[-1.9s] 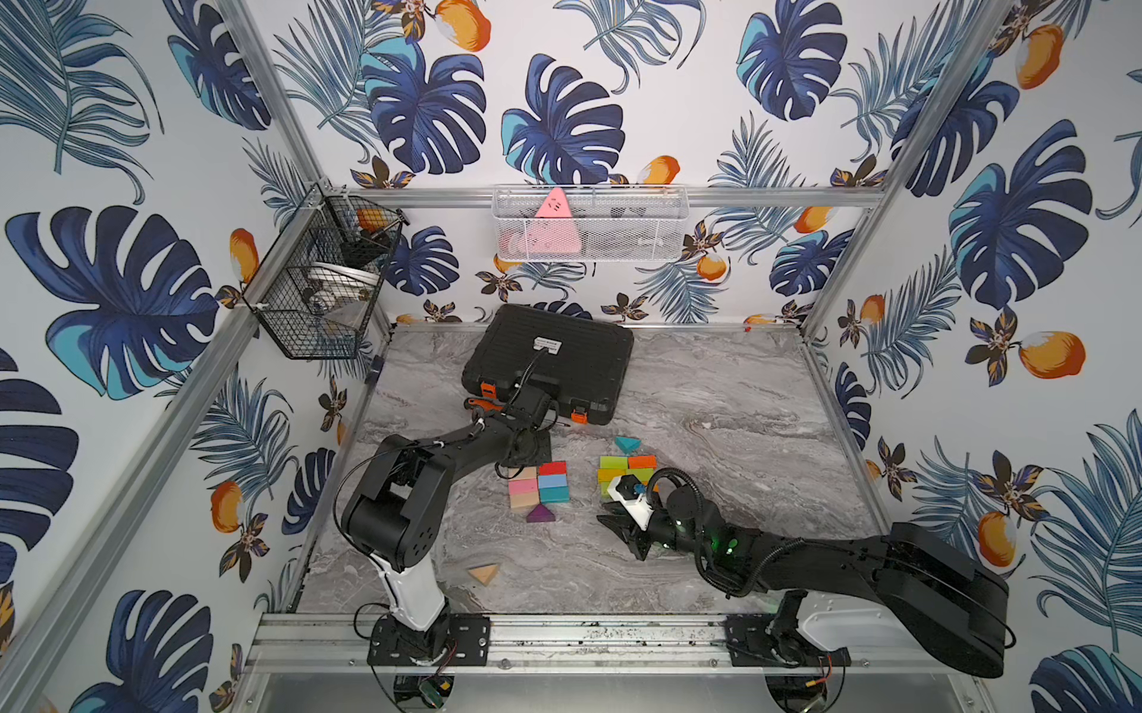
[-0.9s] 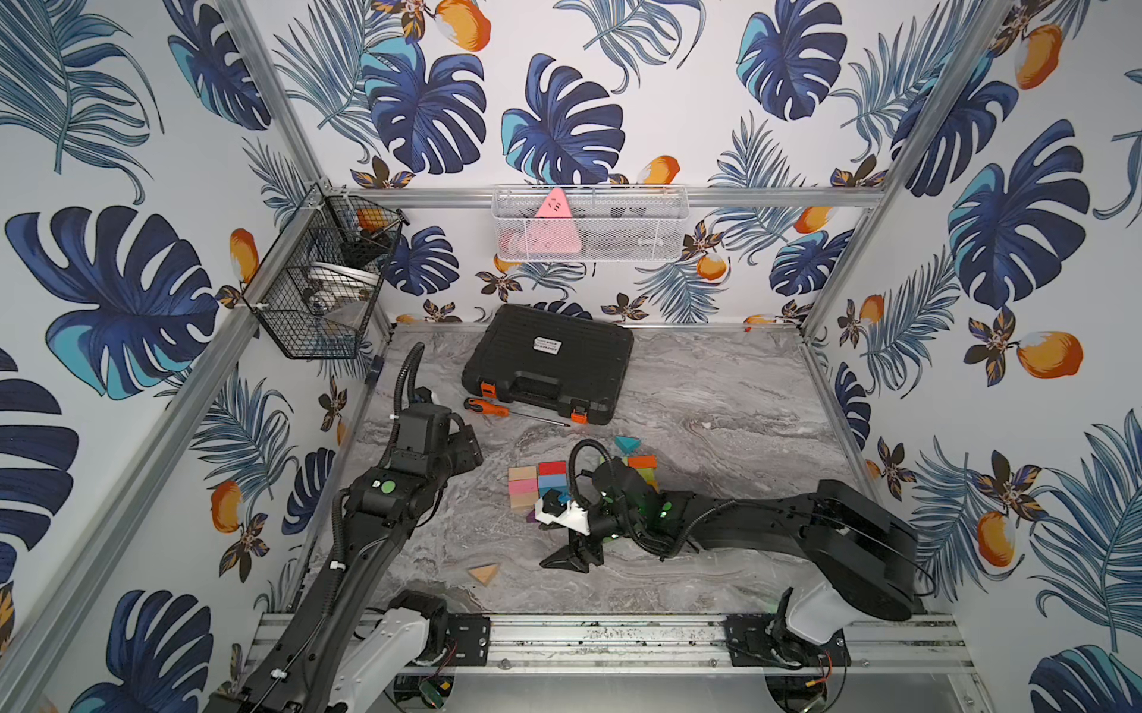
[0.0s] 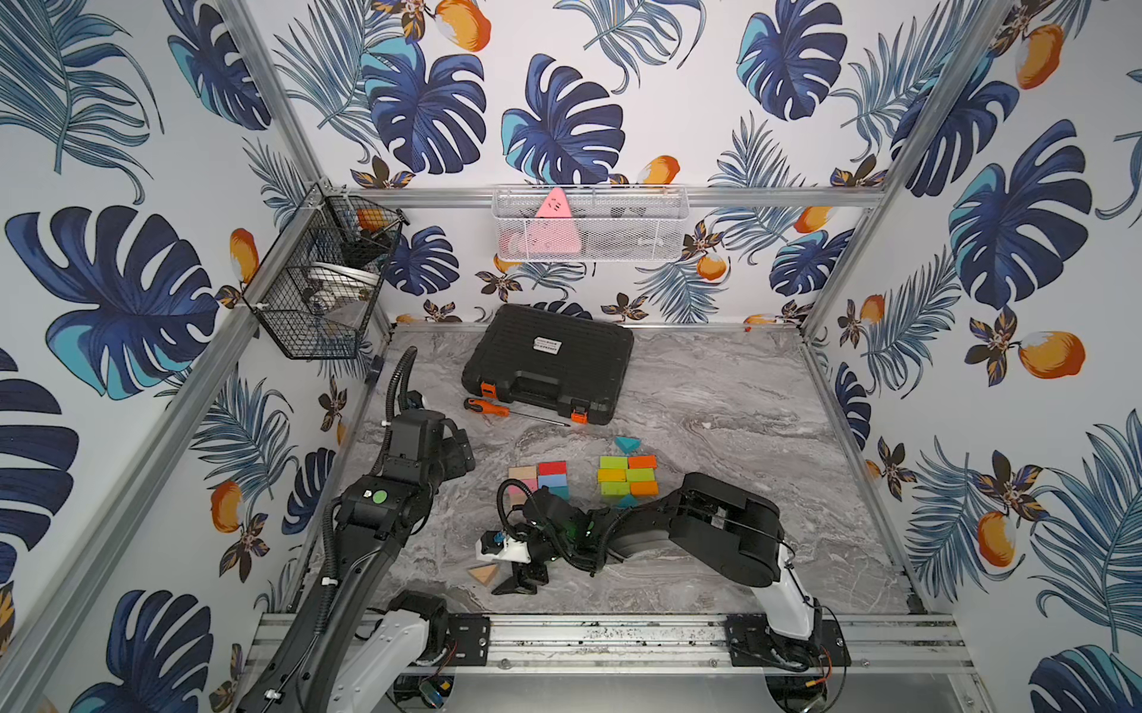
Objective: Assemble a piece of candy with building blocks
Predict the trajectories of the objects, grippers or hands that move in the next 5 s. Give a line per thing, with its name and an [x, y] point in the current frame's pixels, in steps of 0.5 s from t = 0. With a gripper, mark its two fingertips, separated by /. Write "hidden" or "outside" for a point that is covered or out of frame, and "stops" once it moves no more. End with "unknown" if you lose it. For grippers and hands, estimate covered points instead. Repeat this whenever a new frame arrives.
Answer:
tan wooden triangle block: [484, 572] [484, 572] [483, 574] [482, 576] [522, 491] [536, 443] stops
robot's right gripper: [493, 592]/[490, 555] [479, 595]/[475, 563] [480, 596]/[477, 579] [478, 590]/[475, 574] [512, 506]/[512, 492] [536, 447]/[537, 436] [532, 450]/[532, 441] stops

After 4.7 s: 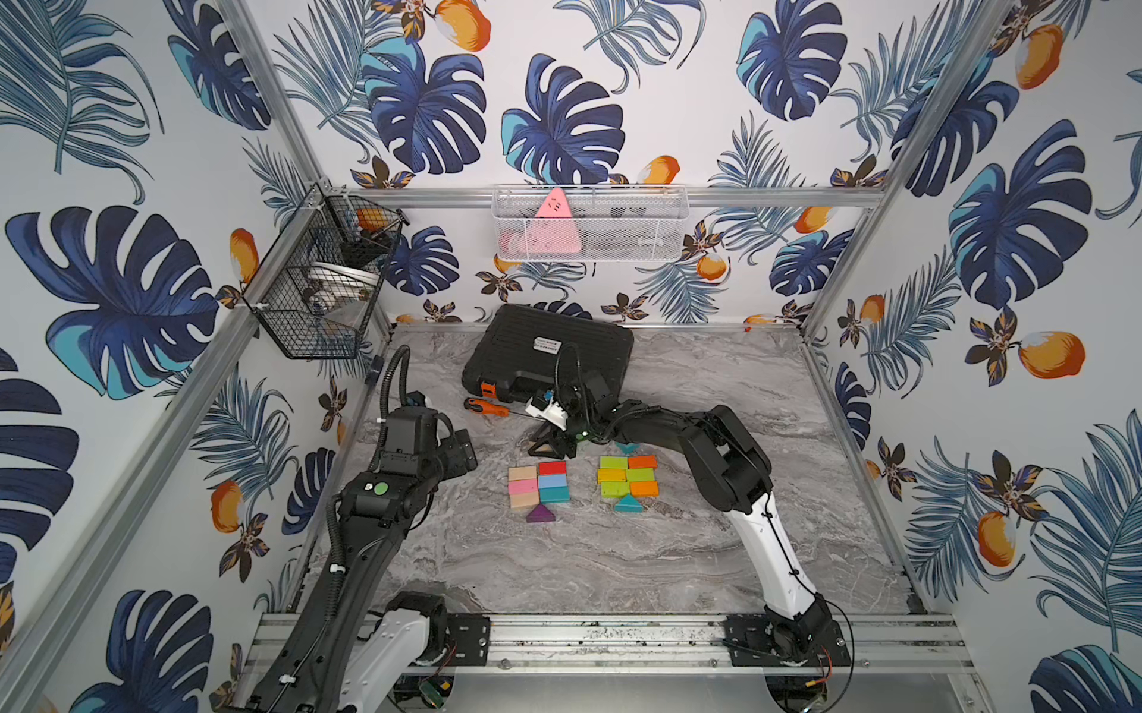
robot's right gripper: [529, 452]/[531, 440] [522, 452]/[525, 441] [519, 441]/[525, 429] [520, 436]/[528, 429] [520, 440]/[528, 435] [519, 441]/[526, 438] [517, 444]/[524, 441] [514, 444]/[521, 441] [512, 422]/[520, 416] [576, 409]/[592, 396] [642, 424]/[658, 419]

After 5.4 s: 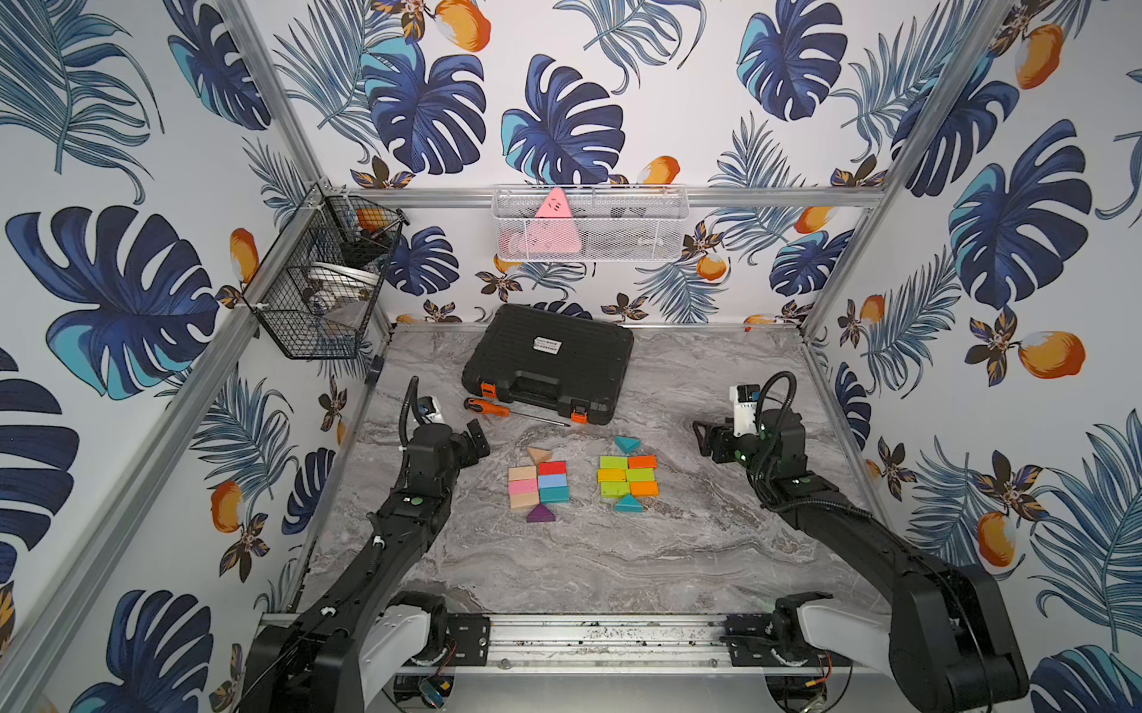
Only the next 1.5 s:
robot's right gripper: [696, 424]/[726, 422] [744, 439]/[784, 451] [735, 423]/[775, 432] [732, 423]/[772, 432]

